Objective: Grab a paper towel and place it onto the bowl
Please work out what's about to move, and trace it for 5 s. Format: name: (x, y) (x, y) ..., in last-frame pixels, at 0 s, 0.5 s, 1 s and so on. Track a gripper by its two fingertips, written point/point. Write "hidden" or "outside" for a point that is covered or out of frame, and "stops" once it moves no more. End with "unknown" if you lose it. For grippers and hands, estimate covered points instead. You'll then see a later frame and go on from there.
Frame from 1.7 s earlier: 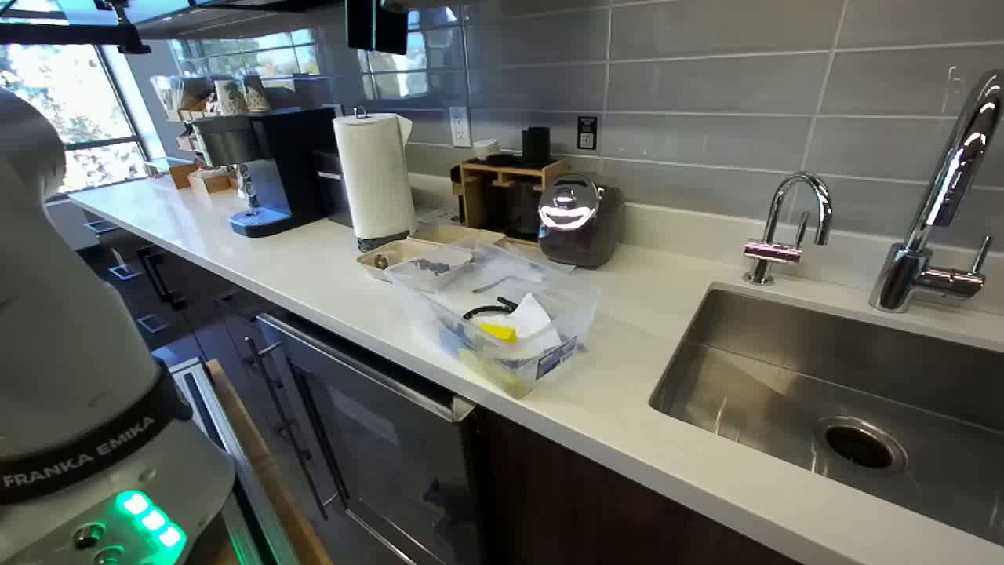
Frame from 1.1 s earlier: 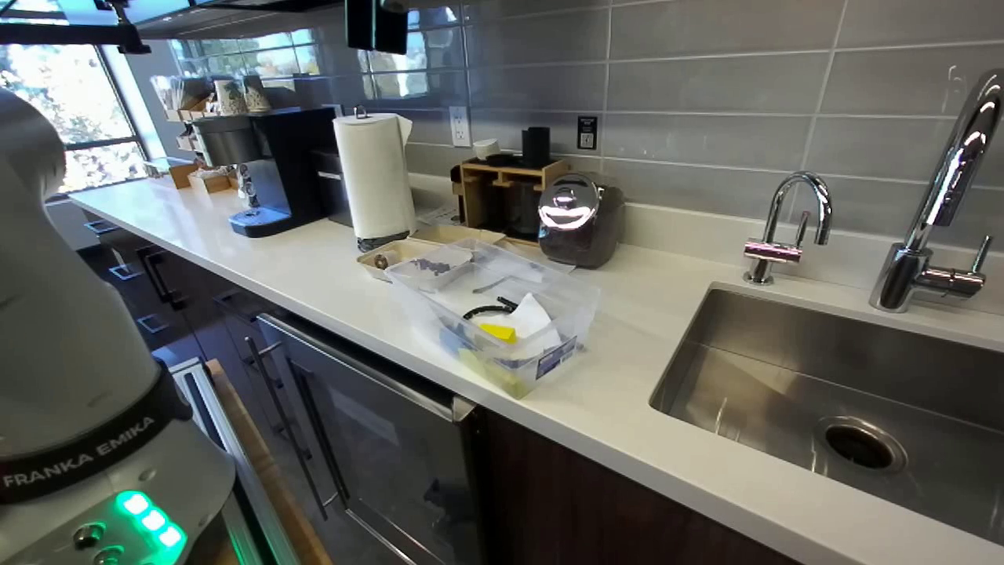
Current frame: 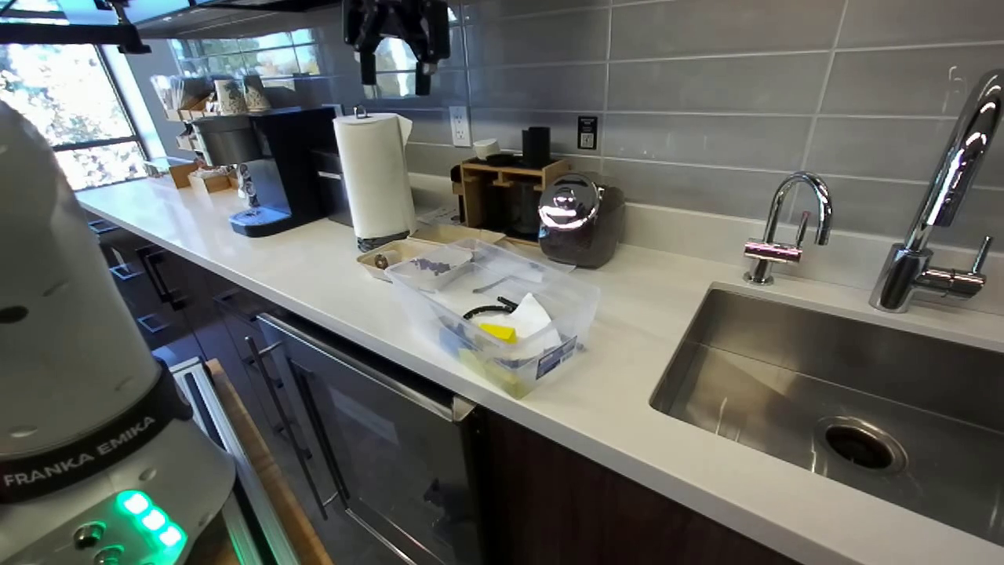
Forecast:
gripper: (424, 95)/(373, 86) (417, 122)/(365, 112) (431, 133)/(386, 127) (430, 125)/(390, 118) (433, 122)/(394, 115) (434, 121)/(395, 115) (436, 114)/(396, 113) (429, 118)/(391, 119) (436, 118)/(400, 122) stops

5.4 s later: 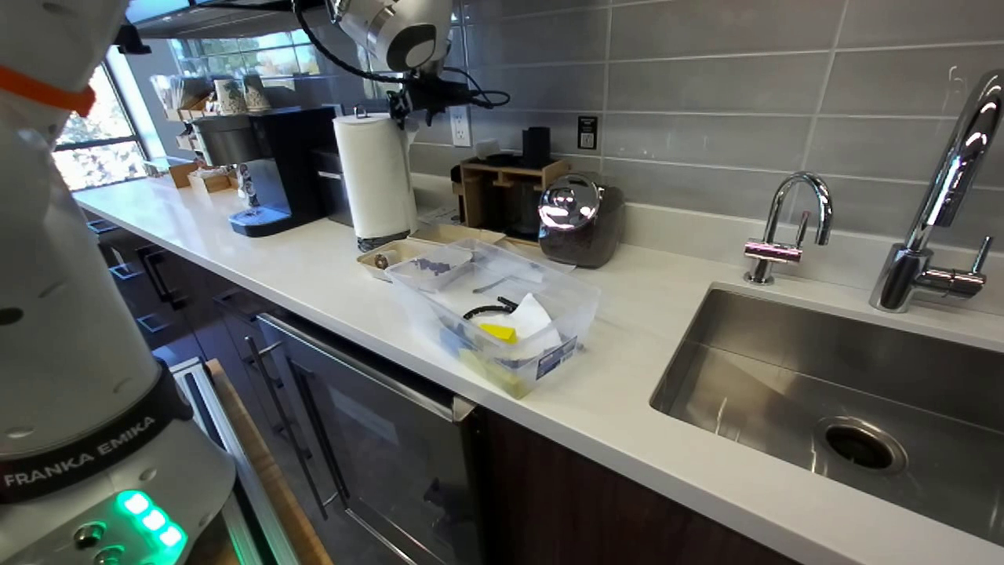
white paper towel sheet: (405, 166) (410, 168) (415, 172) (420, 176) (425, 178) (430, 182) (432, 185) (434, 186) (436, 189) (448, 195) (465, 205)
gripper: (429, 123)/(403, 127) (418, 128)/(412, 129) (418, 132)/(417, 132) (420, 149)/(420, 149) (424, 165)/(424, 165) (426, 177)/(426, 177) (430, 185)/(429, 185) (435, 184)/(435, 184) (439, 183)/(439, 183) (445, 179)/(444, 179) (453, 172)/(452, 172)

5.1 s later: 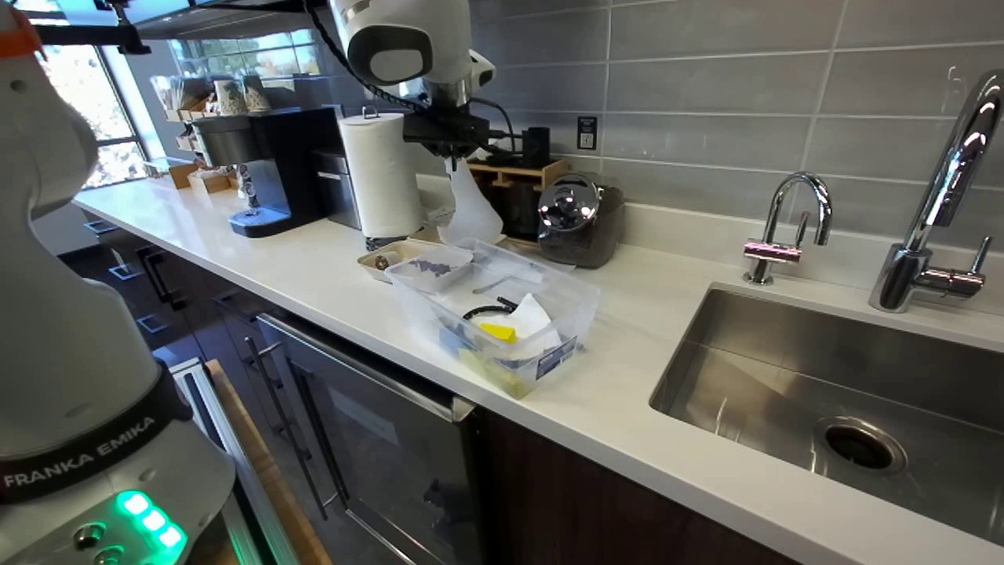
white paper towel sheet: (469, 207) (441, 197) (421, 196) (420, 204) (431, 211) (440, 219) (439, 220) (437, 226) (422, 231) (427, 240) (435, 247)
gripper: (454, 168)/(453, 168) (439, 142)/(438, 142) (418, 129)/(417, 129) (428, 141)/(428, 141) (432, 143)/(432, 143) (441, 158)/(441, 158) (447, 156)/(447, 156) (428, 175)/(428, 175) (404, 182)/(404, 182) (402, 196)/(398, 194) (405, 193)/(378, 182)

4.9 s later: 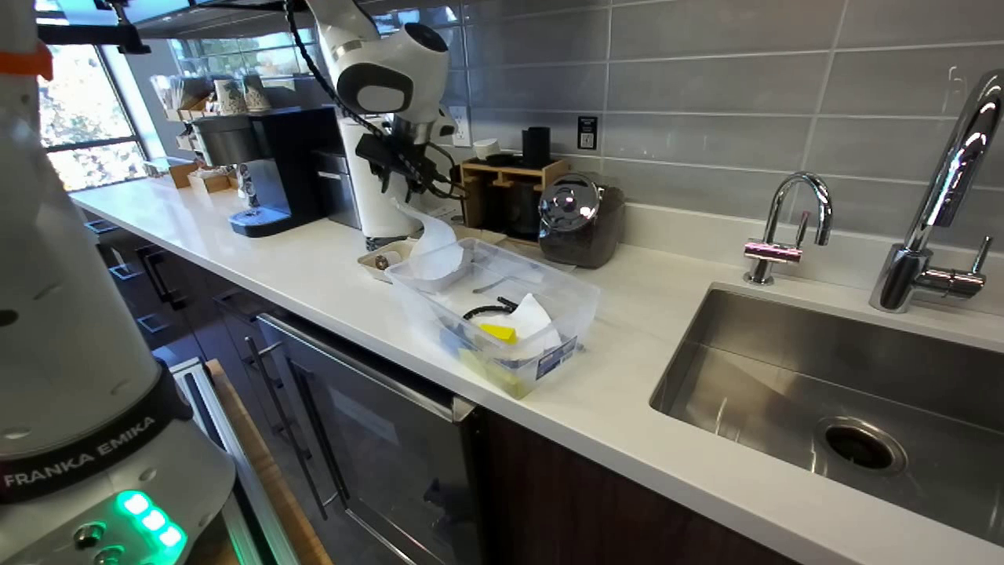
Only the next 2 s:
gripper: (408, 200)/(387, 191) (392, 166)/(351, 146) (385, 162)/(341, 142) (371, 144)/(325, 124) (360, 110)/(315, 93)

